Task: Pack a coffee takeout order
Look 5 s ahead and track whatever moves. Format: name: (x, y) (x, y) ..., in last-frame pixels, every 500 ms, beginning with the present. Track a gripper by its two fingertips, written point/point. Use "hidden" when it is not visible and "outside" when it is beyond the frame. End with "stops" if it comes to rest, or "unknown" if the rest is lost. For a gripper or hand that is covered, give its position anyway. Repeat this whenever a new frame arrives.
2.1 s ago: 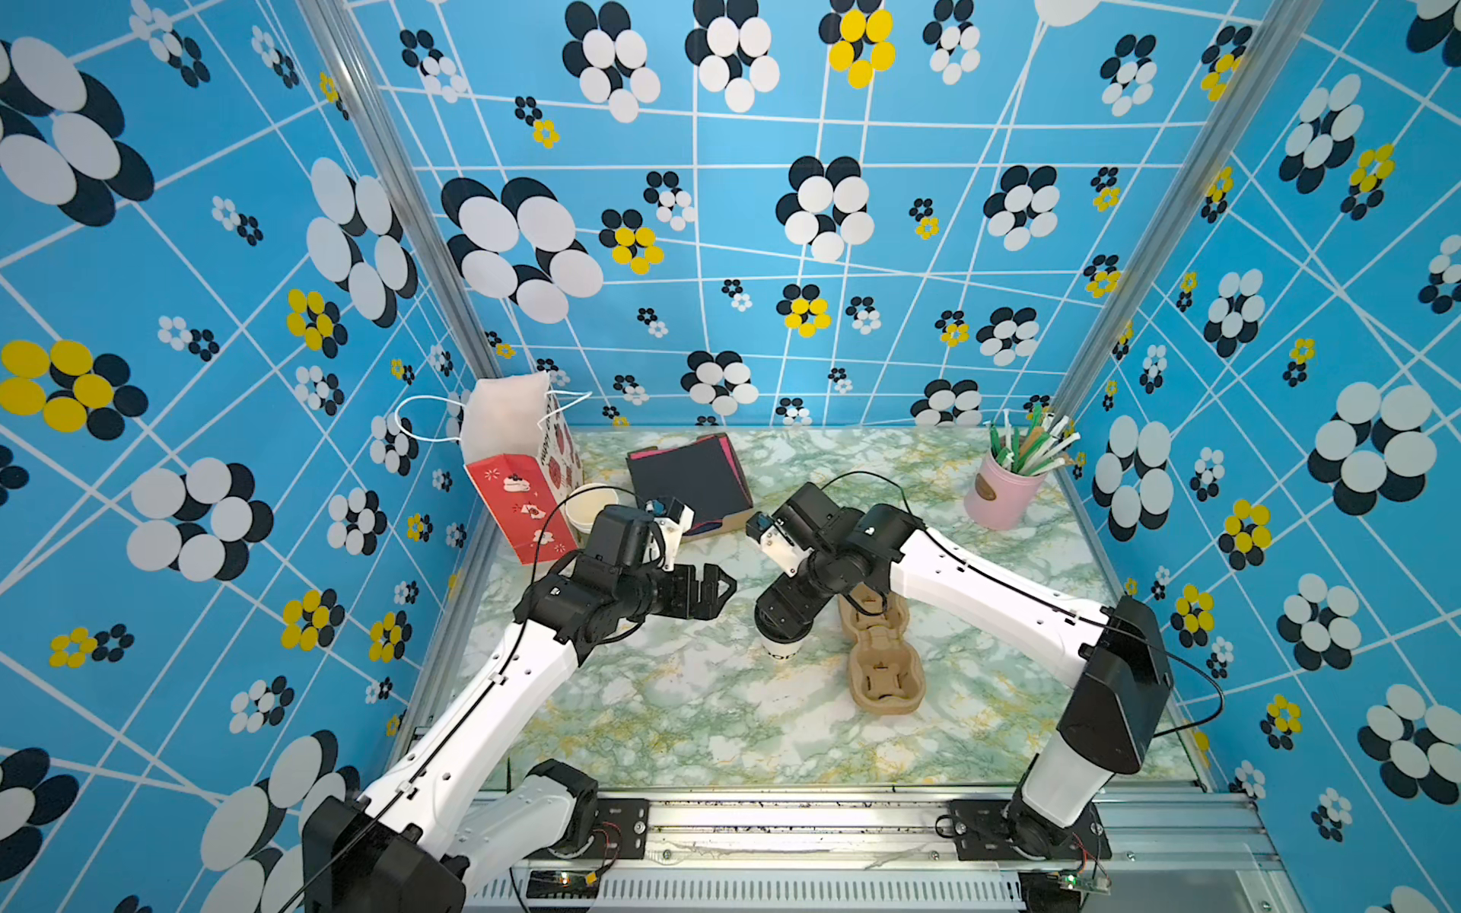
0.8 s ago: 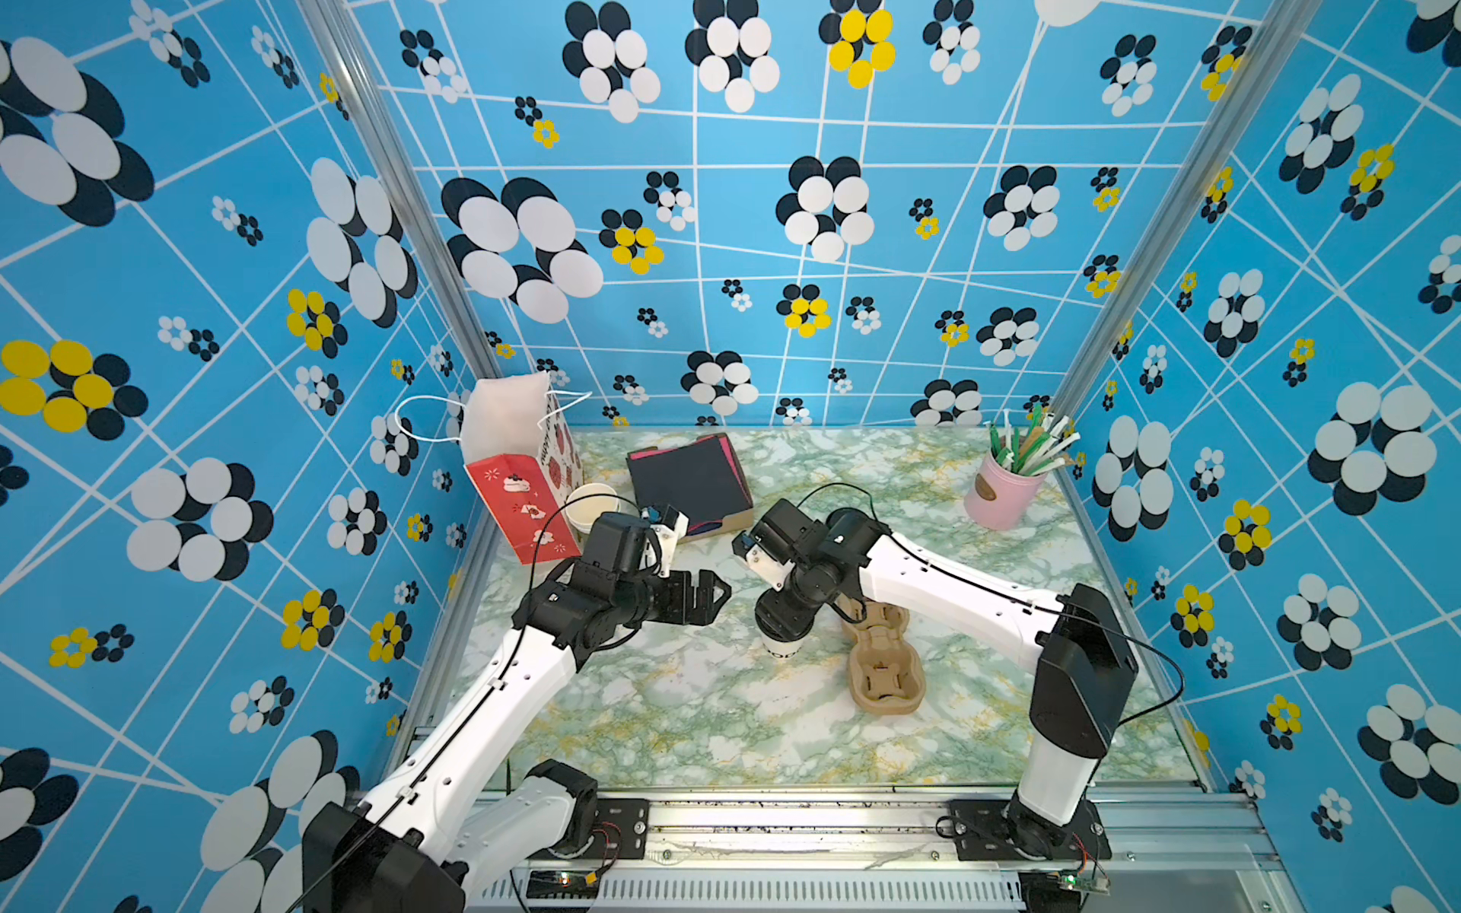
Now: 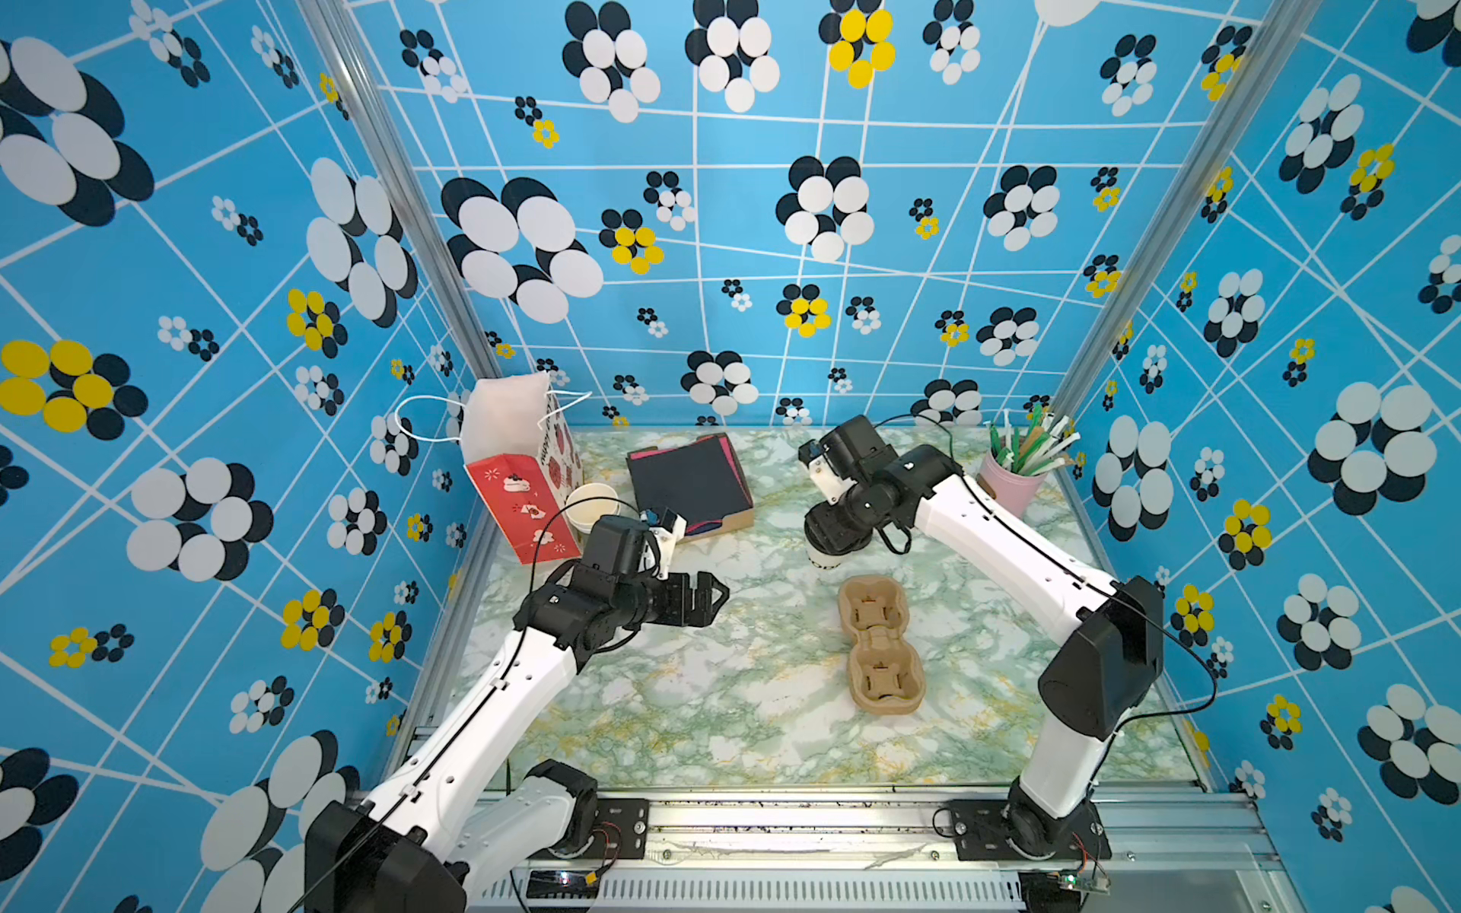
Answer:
white coffee cup with black lid: (829, 539) (886, 514) (909, 520) (908, 540) stops
robot's left gripper: (678, 586)/(728, 589) (675, 587)/(726, 590) (674, 587)/(725, 590) (673, 587)/(724, 589) (673, 587)/(724, 589) (673, 586)/(724, 589) (673, 586)/(723, 589) (568, 469)/(638, 471) (454, 391)/(525, 388) (440, 412)/(495, 406) (460, 421)/(482, 417)
robot's right gripper: (816, 534)/(848, 512) (873, 507)/(908, 491) (894, 515)/(929, 503) (894, 534)/(928, 523) (891, 535)/(930, 523) (889, 536)/(932, 523) (890, 532)/(936, 518) (890, 503)/(942, 491) (876, 524)/(926, 511) (871, 527)/(919, 516) (866, 526)/(915, 517)

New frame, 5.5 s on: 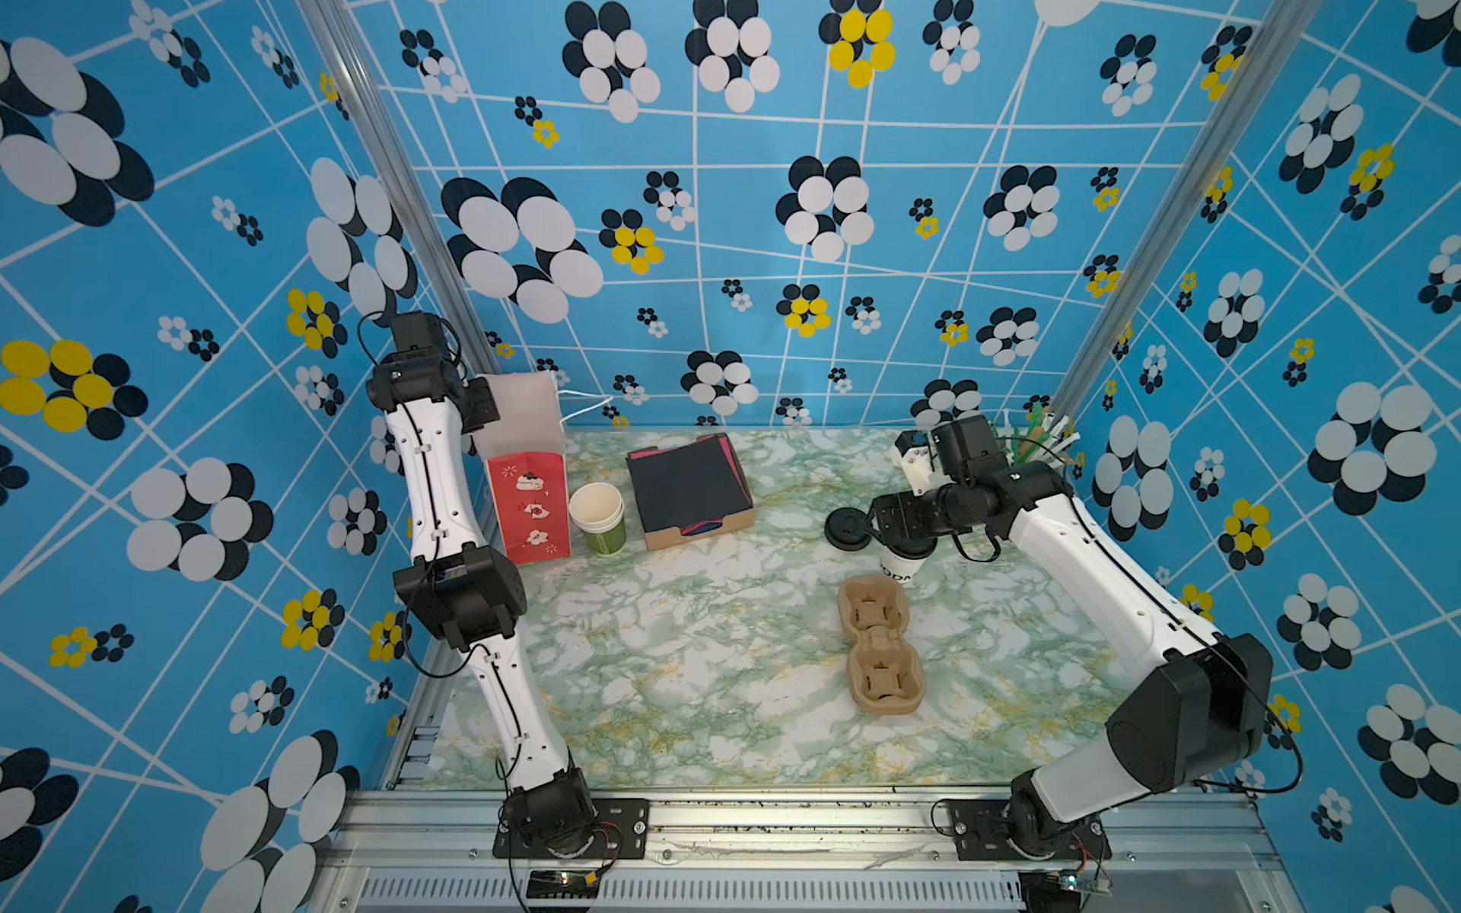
red and white paper bag: (525, 466) (525, 434) (599, 469) (637, 509) (676, 535) (685, 510) (716, 545) (721, 564) (737, 571) stops
robot's left gripper: (465, 412)/(465, 412) (455, 379)/(456, 379) (521, 437)/(521, 437) (581, 511)/(581, 511) (622, 534)/(622, 533) (623, 517)/(623, 516) (656, 551)/(656, 551) (663, 567)/(664, 563) (658, 573)/(666, 540) (616, 483)/(668, 448) (658, 445)/(712, 458)
robot's right gripper: (865, 526)/(914, 517) (865, 521)/(913, 511) (869, 518)/(917, 507) (874, 528)/(922, 515) (874, 534)/(923, 522) (875, 537)/(923, 524) (877, 542)/(925, 528) (877, 548)/(925, 535) (876, 551)/(924, 538) (878, 552)/(926, 538) (886, 566)/(936, 553)

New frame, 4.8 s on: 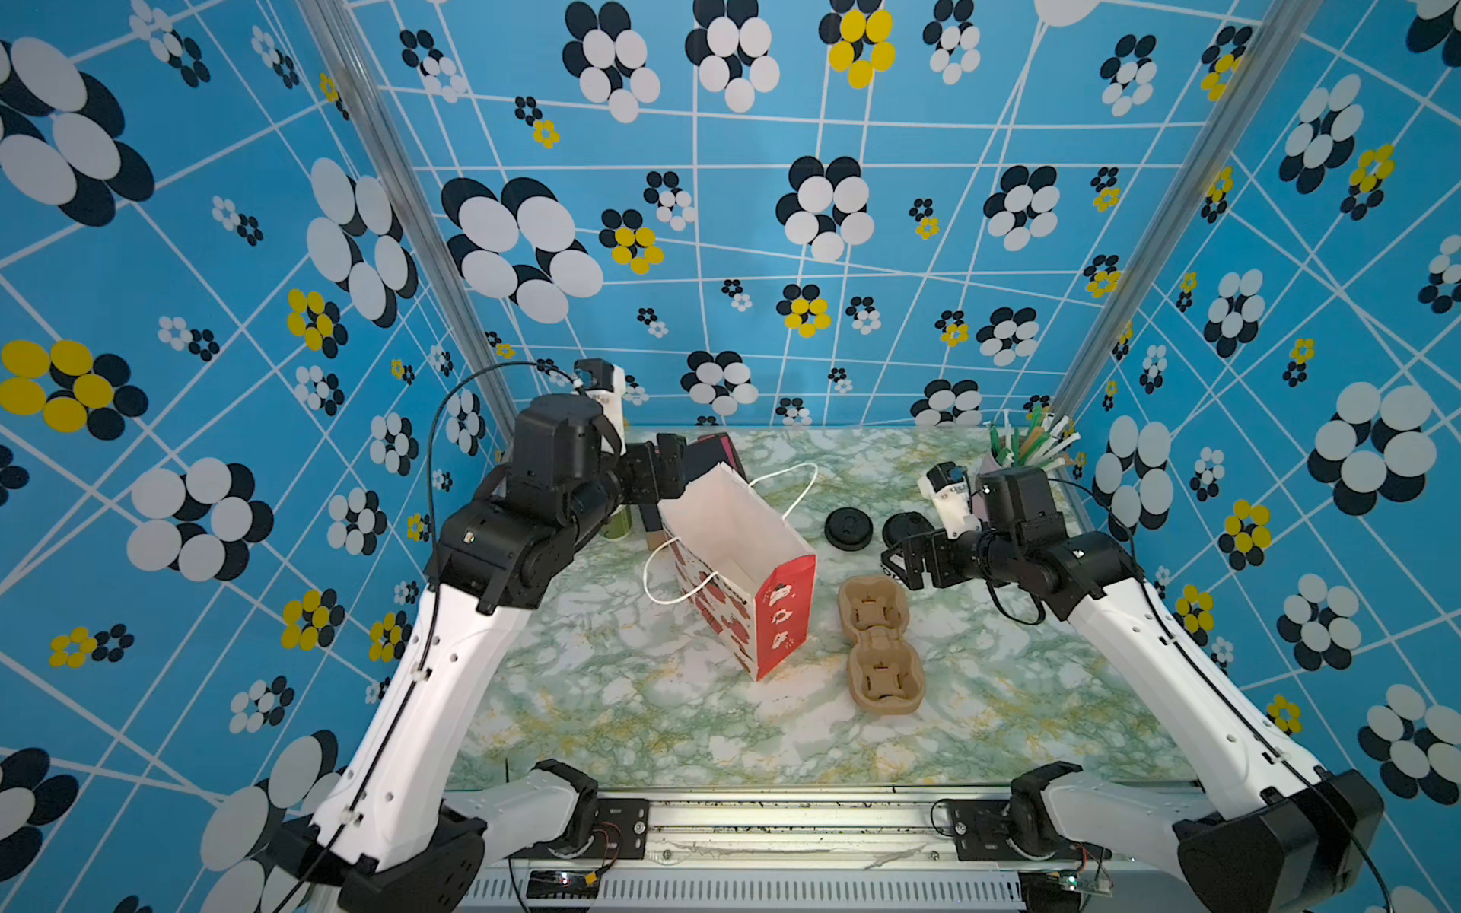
red and white paper bag: (737, 571) (737, 571) (737, 571) (731, 572) (718, 580) stops
brown pulp cup carrier: (879, 641) (879, 641) (879, 641) (879, 641) (879, 641) (879, 641) (879, 641) (879, 641) (879, 640) (883, 634) (881, 585)
robot's left gripper: (620, 443)/(686, 441) (685, 474)/(718, 488) (690, 479)/(692, 480) (678, 490)/(678, 490) (652, 526)/(652, 526) stops
robot's right gripper: (884, 558)/(934, 544) (888, 572)/(938, 559) (887, 573)/(936, 561) (882, 591)/(930, 580) (878, 609)/(921, 601) (869, 621)/(906, 613) (863, 635)/(894, 629) (865, 638)/(890, 633) (870, 638)/(886, 635) (875, 635)/(888, 632) (875, 585)/(888, 582)

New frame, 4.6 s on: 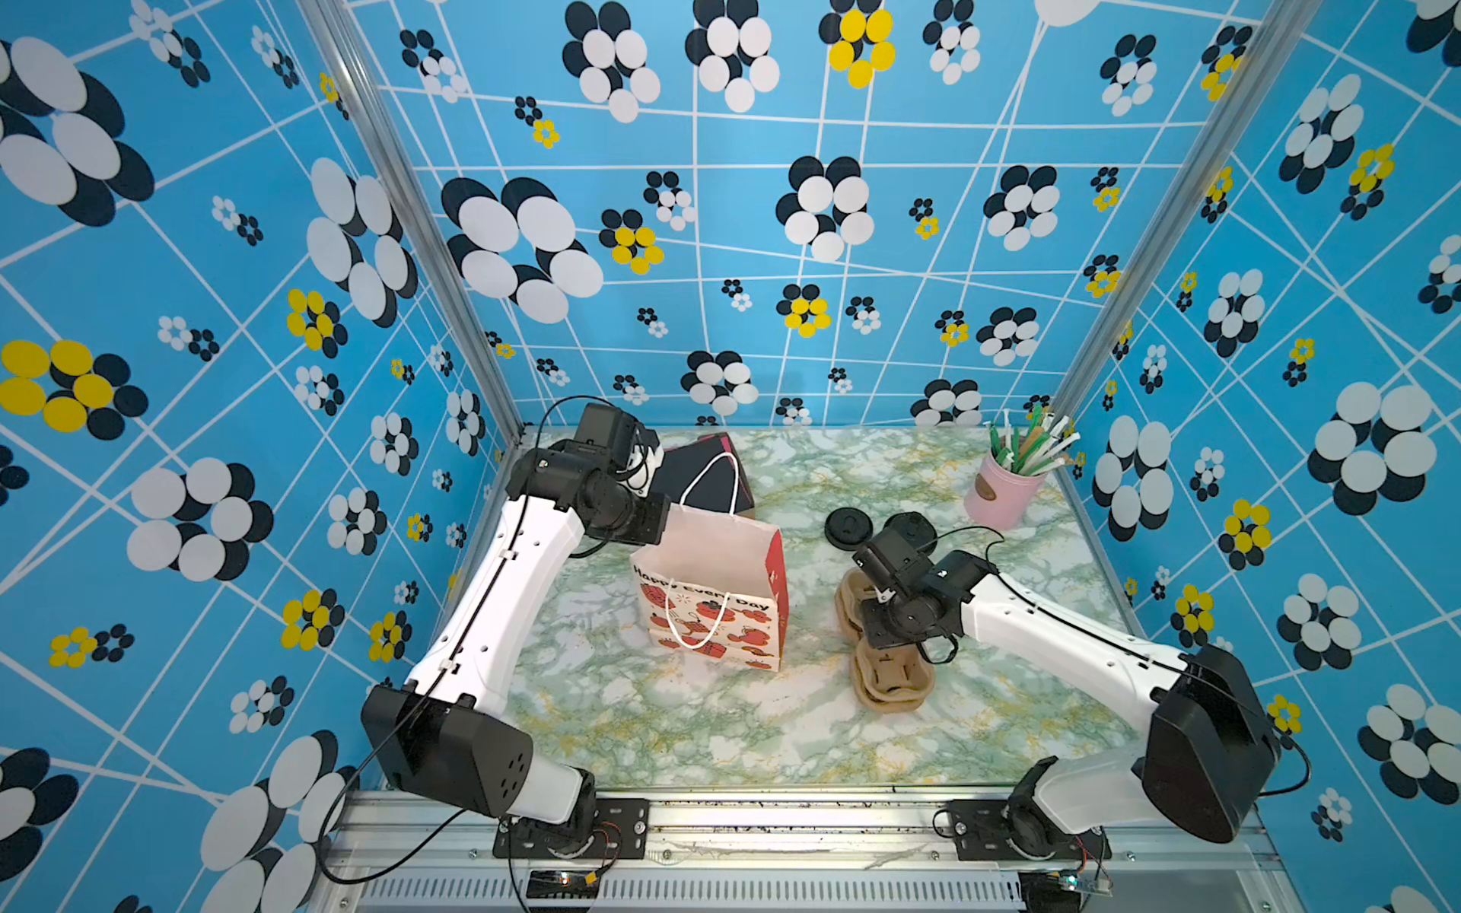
red and white paper bag: (710, 587) (716, 586) (737, 582) stops
brown pulp cup carrier: (883, 632) (878, 572) (826, 482) (760, 476) (741, 497) (745, 524) (743, 542) (740, 553) (740, 566) (740, 577) hidden
robot's left gripper: (657, 526)/(657, 526) (664, 525)/(664, 525) (682, 522)/(682, 522) stops
robot's right gripper: (876, 630)/(889, 628) (870, 569)/(883, 565) (818, 487)/(829, 480) (747, 481)/(756, 472) (731, 502)/(739, 492) (743, 535)/(749, 524) (749, 554)/(754, 542) (746, 568)/(750, 556) (745, 581)/(749, 570) (746, 593)/(750, 583) (744, 609)/(748, 598)

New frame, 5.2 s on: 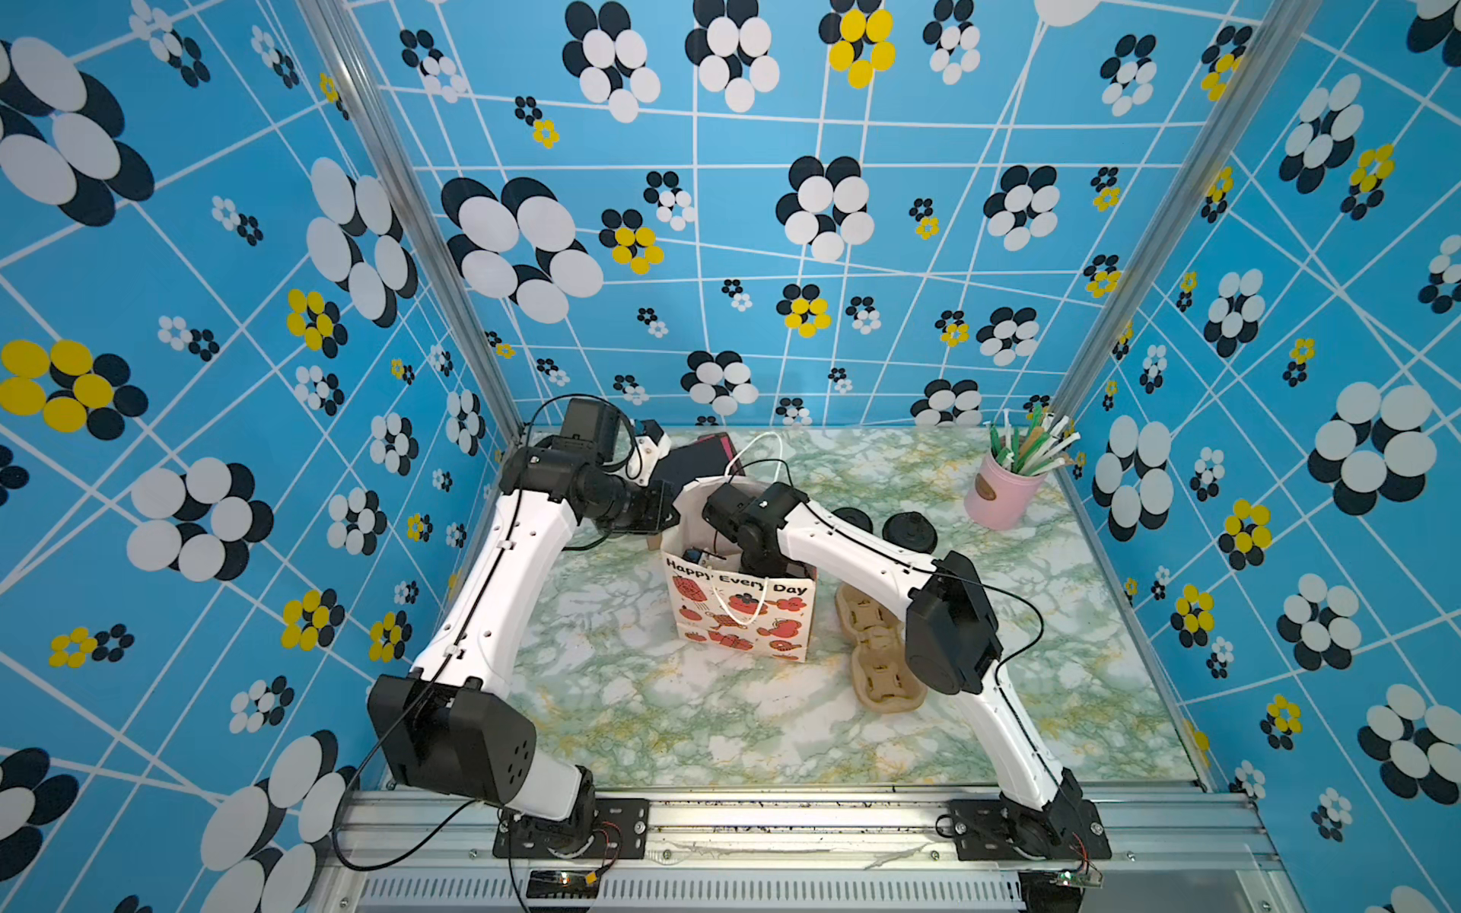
robot's left gripper: (679, 515)/(679, 515) (679, 516)/(679, 516) (674, 521)/(674, 521) (671, 525)/(671, 525) (667, 529)/(667, 529) (665, 528)/(667, 528) (654, 526)/(674, 527) (641, 515)/(683, 518) stops
robot's right gripper: (746, 617)/(750, 604) (745, 620)/(751, 599) (735, 603)/(746, 568) (719, 576)/(737, 526) (718, 536)/(749, 475) (801, 485)/(851, 441) (867, 492)/(926, 467) (888, 508)/(944, 494) (889, 521)/(940, 510) (889, 527)/(937, 516) (890, 532)/(935, 522)

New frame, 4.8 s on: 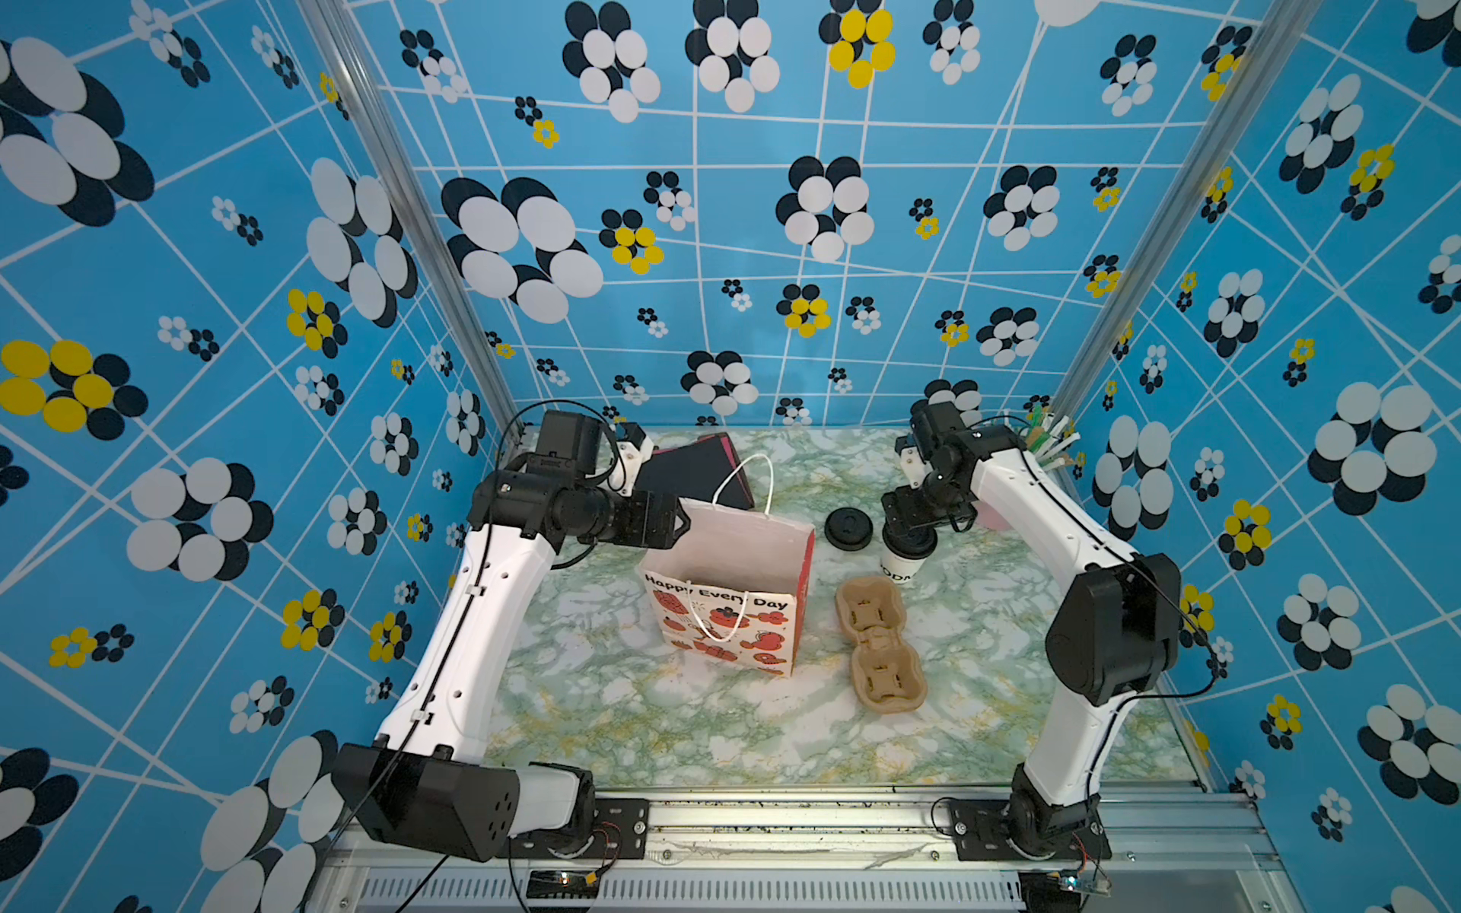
white coffee cup with black lid: (906, 546) (909, 548) (909, 548) (909, 548) (909, 548) (910, 549) (912, 542) (913, 516) (898, 495) (876, 484) (861, 477)
robot's left gripper: (634, 517)/(689, 521) (634, 517)/(690, 521) (634, 517)/(690, 521) (634, 518)/(690, 522) (634, 516)/(690, 521) (634, 516)/(690, 521) (635, 517)/(689, 521) (646, 518)/(676, 521) (659, 525)/(664, 525) stops
robot's right gripper: (890, 529)/(936, 518) (893, 537)/(933, 527) (894, 537)/(931, 528) (895, 537)/(931, 529) (895, 537)/(931, 529) (895, 537)/(931, 528) (900, 532)/(937, 523) (901, 513)/(939, 502) (889, 491)/(929, 478) (873, 481)/(912, 466) (856, 476)/(893, 456)

